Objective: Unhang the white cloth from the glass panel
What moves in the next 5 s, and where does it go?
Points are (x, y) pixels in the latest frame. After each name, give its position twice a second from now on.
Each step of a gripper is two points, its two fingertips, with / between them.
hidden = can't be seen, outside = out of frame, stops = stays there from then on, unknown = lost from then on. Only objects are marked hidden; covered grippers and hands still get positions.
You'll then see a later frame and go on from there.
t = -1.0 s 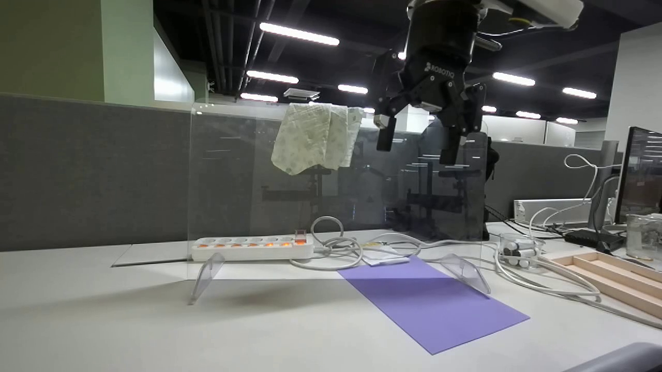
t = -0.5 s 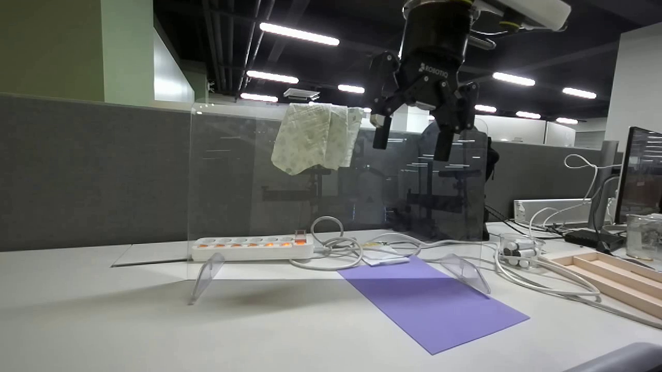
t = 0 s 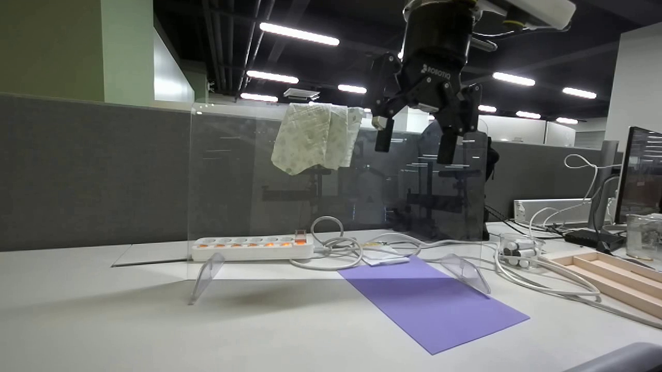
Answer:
gripper: (441, 162)/(385, 151) (438, 160)/(382, 148) (438, 159)/(383, 148) (429, 131)/(382, 127) (419, 106)/(377, 103) (389, 106)/(349, 101) (364, 113)/(326, 106) (359, 116)/(330, 111) (351, 120)/(338, 118) (353, 124)/(322, 119) (345, 127)/(328, 124)

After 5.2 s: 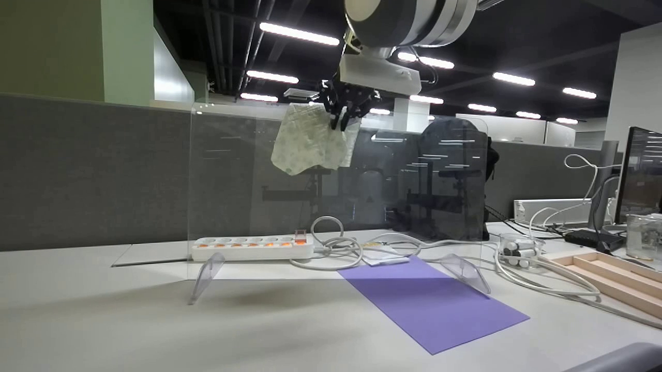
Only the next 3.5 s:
white patterned cloth: (317, 136) (315, 156) (312, 188) (328, 230) (344, 267) (360, 286) (372, 306) (372, 307)
gripper: (341, 128)/(332, 126) (331, 135)/(331, 135) (301, 161)/(301, 161) (328, 166)/(327, 165) (372, 185)/(371, 185) (398, 218)/(398, 218) (420, 228)/(400, 222) (416, 199)/(374, 189)

